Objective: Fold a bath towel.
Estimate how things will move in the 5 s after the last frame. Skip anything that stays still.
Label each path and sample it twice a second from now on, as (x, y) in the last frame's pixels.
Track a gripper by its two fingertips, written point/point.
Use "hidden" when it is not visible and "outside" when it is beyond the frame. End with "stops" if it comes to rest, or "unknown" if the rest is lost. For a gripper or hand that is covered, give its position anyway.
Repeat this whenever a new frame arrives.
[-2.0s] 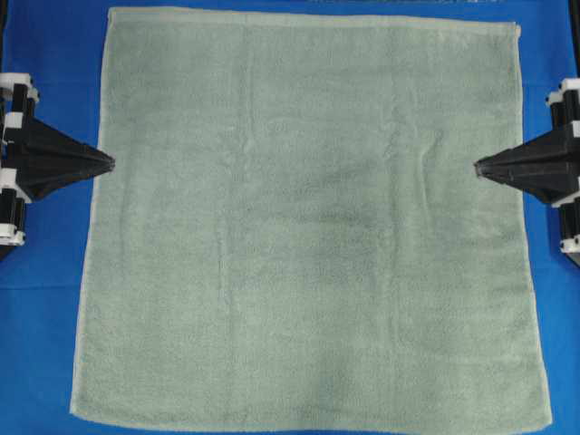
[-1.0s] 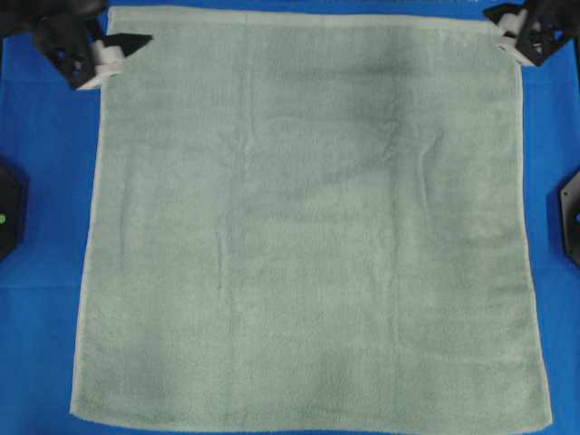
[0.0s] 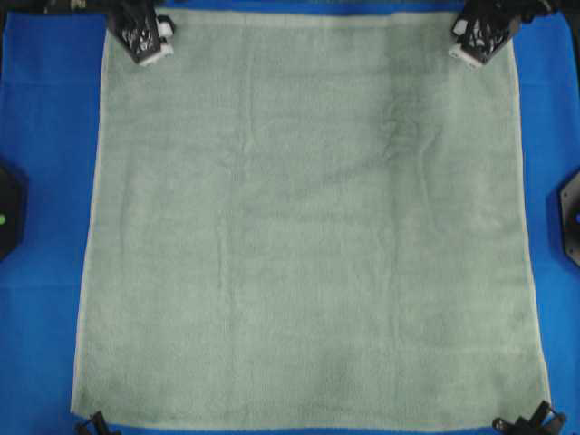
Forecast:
light green bath towel: (309, 225) (310, 243) (311, 262) (313, 281) (308, 310) (306, 319) stops
robot's left gripper: (169, 1)/(181, 32) (165, 16)/(168, 23) (148, 34)/(150, 42) (130, 225)/(130, 234) (125, 378)/(123, 387) outside (127, 417)/outside (139, 378)/outside (143, 223)/(142, 280) (140, 202)/(146, 249) (142, 221)/(143, 233)
robot's right gripper: (457, 33)/outside (472, 27)/(483, 11) (485, 42)/(499, 23) (494, 233)/(501, 214) (504, 394)/(505, 371) outside/(496, 425) outside/(508, 420) (486, 371)/(507, 313) (481, 248)/(507, 195) (474, 238)/(497, 194) (472, 229)/(483, 209)

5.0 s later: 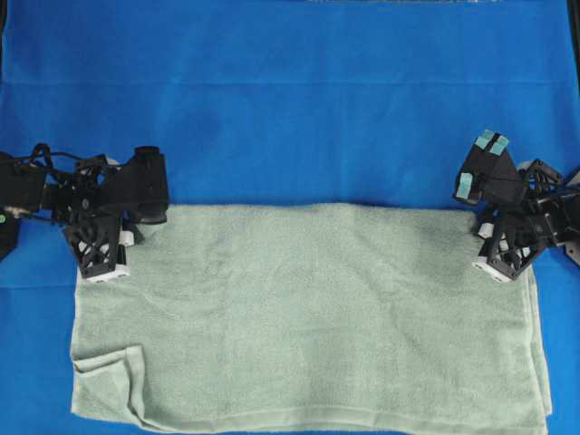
light green bath towel: (306, 319) (304, 304) (304, 235) (342, 217) (394, 258) (348, 266) (296, 239) (290, 234) (287, 231) stops
robot's left gripper: (141, 221)/(143, 234) (130, 237)/(130, 251) (111, 309)/(109, 327) (158, 396)/(154, 418) outside (160, 402)/(156, 420) (124, 306)/(123, 319) (123, 272)/(120, 332) (97, 240)/(85, 305) (106, 234)/(95, 299) (114, 238)/(103, 302)
robot's right gripper: (472, 229)/(483, 209) (466, 181)/(480, 157) (474, 11)/outside outside (578, 38)/outside (450, 57)/(472, 37) (364, 30)/(378, 8) (356, 34)/outside (432, 89)/(473, 46) (453, 119)/(491, 78) (440, 112)/(469, 81)

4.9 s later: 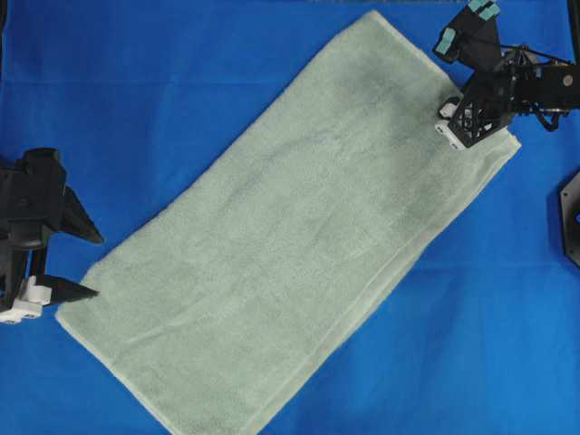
light green bath towel: (285, 231) (285, 231) (279, 236) (253, 260) (237, 275) (237, 275) (237, 275) (237, 275) (237, 275) (237, 275) (242, 269)
robot's left gripper: (113, 237)/(101, 301) (114, 238)/(104, 302) (114, 239)/(104, 302) (115, 238)/(103, 302) (115, 238)/(103, 302) (115, 238)/(103, 302) (125, 261)/(97, 327) (122, 365)/(70, 418) (186, 376)/(143, 421) (178, 382)/(164, 396) (167, 342)/(156, 353)
robot's right gripper: (437, 114)/(471, 77) (451, 111)/(466, 96) (408, 133)/(423, 117) (300, 246)/(312, 227) (268, 279)/(280, 258) (260, 304)/(283, 256) (262, 332)/(276, 264) (288, 266)/(307, 203) (311, 248)/(332, 186) (335, 235)/(359, 175) (382, 216)/(409, 158)

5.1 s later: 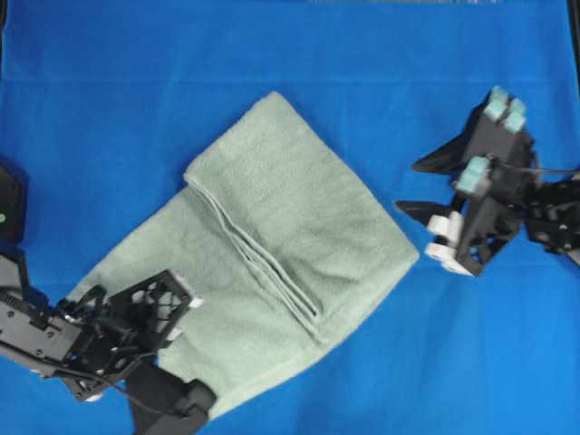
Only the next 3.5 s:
light green bath towel: (243, 267) (297, 220) (300, 214) stops
robot's left gripper: (178, 328)/(166, 340) (304, 209)/(290, 218) (373, 187)/(360, 196) (373, 145)/(361, 194) (371, 124)/(360, 187) (274, 142)/(262, 228) (97, 128)/(84, 213) (48, 135)/(40, 208)
robot's right gripper: (392, 210)/(419, 152) (422, 215)/(446, 156) (429, 226)/(450, 166) (429, 226)/(450, 167) (428, 224)/(449, 164) (426, 211)/(446, 146) (470, 179)/(489, 108) (521, 154)/(539, 92)

